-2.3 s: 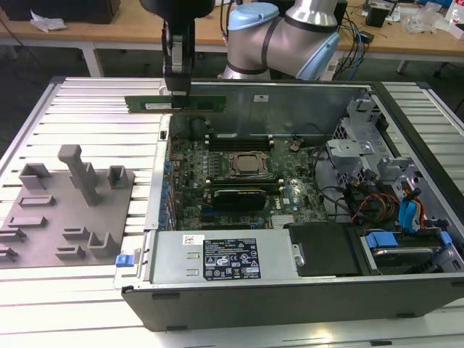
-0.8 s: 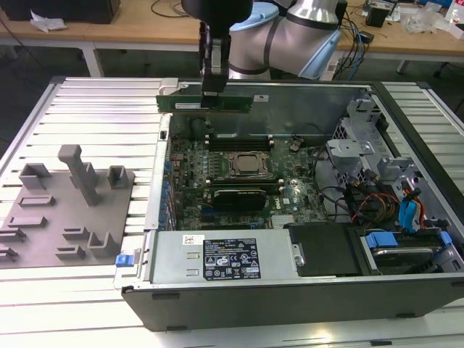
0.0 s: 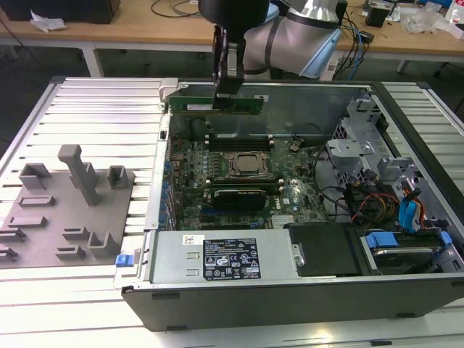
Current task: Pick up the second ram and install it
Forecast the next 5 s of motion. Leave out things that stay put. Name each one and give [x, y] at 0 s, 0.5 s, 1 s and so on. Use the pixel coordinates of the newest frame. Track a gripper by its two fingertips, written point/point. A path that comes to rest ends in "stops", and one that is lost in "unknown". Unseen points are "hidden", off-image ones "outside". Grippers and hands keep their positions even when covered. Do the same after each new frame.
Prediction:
green RAM stick: [216, 106] [221, 106] [228, 107] [235, 107] [241, 109] [247, 110] [253, 112] [260, 114] [263, 117] [266, 121] [268, 124]
black robot gripper: [221, 108]/[221, 104] [226, 108]/[226, 104] [233, 109]/[233, 104] [239, 110]/[239, 105] [245, 111]/[245, 107] [252, 113]/[252, 108] [258, 114]/[258, 110] [265, 116]/[264, 112] [268, 119]/[267, 115] [271, 123]/[270, 118] [273, 126]/[272, 122]

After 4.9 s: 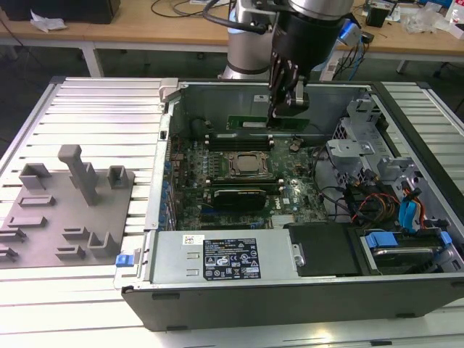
green RAM stick: [268, 123] [267, 127] [271, 130] [275, 130] [275, 130] [274, 133] [274, 135] [273, 138] [272, 141] [272, 144] [272, 145]
black robot gripper: [273, 125]/[273, 121] [272, 130]/[271, 126] [276, 132]/[276, 128] [280, 133]/[279, 128] [280, 133]/[279, 128] [279, 135]/[279, 130] [279, 137]/[278, 133] [278, 140]/[278, 136] [278, 143]/[277, 139] [277, 146]/[276, 142] [277, 148]/[276, 143]

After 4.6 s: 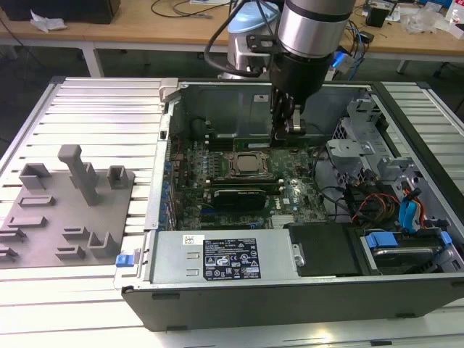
green RAM stick: [272, 144] [271, 146] [271, 147] [270, 150] [270, 152] [269, 154] [269, 157] [268, 159] [266, 161] [262, 163] [261, 164]
black robot gripper: [277, 146]/[276, 142] [276, 148]/[276, 143] [276, 150]/[275, 145] [275, 152]/[275, 147] [275, 154]/[274, 150] [274, 156]/[274, 152] [273, 159]/[273, 155] [273, 161]/[272, 157] [270, 163]/[270, 159] [267, 165]/[266, 161] [266, 165]/[265, 162]

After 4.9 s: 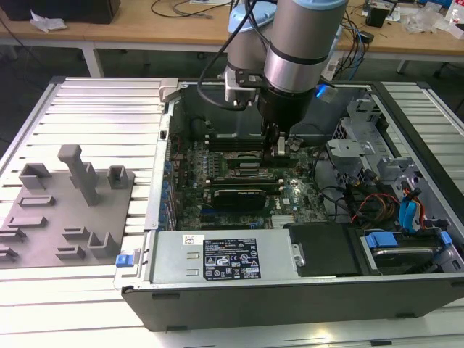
green RAM stick: [262, 164] [259, 164] [256, 165] [253, 166] [250, 167] [247, 170] [246, 172] [246, 174] stops
black robot gripper: [266, 165]/[265, 162] [263, 166]/[263, 162] [260, 166]/[260, 163] [257, 167]/[257, 164] [254, 169]/[254, 165] [251, 172]/[251, 168] [249, 174]/[249, 170] [249, 175]/[249, 172] stops

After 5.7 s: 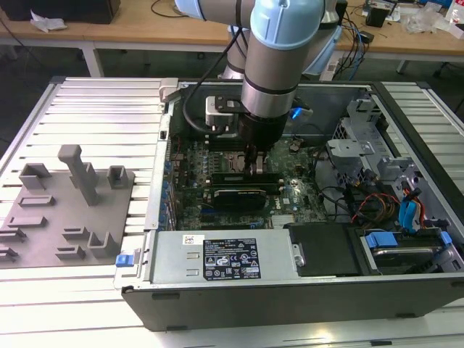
black robot gripper: [249, 179]/[249, 175] [250, 179]/[250, 175] [250, 179]/[250, 175] [250, 179]/[250, 175] [250, 179]/[250, 175] [250, 179]/[250, 176] [250, 180]/[250, 176] [250, 180]/[250, 176] [250, 179]/[250, 175] [251, 172]/[251, 168] [252, 165]/[252, 161]

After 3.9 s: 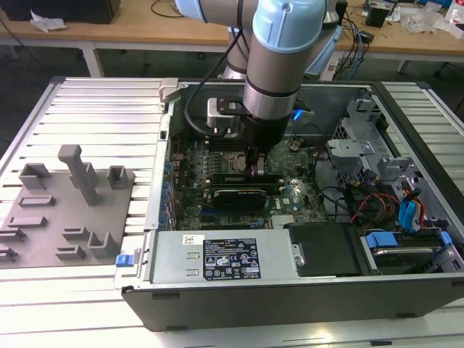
black robot gripper: [250, 181]/[250, 176] [251, 174]/[251, 169] [252, 167]/[252, 163] [253, 159]/[253, 156] [254, 158]/[254, 154] [265, 160]/[265, 157] [275, 168]/[275, 165] [275, 174]/[275, 170] [275, 178]/[275, 174] [272, 177]/[272, 174] [266, 176]/[266, 173]

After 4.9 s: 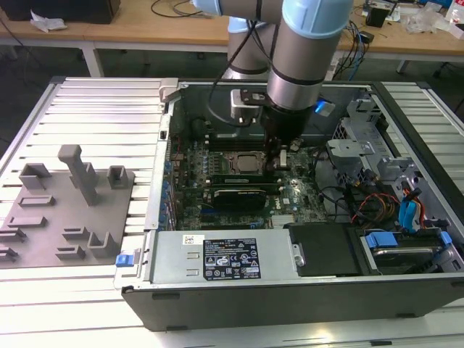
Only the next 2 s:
black robot gripper: [268, 176]/[268, 173] [259, 177]/[259, 173] [249, 178]/[249, 174] [240, 179]/[240, 175] [234, 179]/[234, 175]

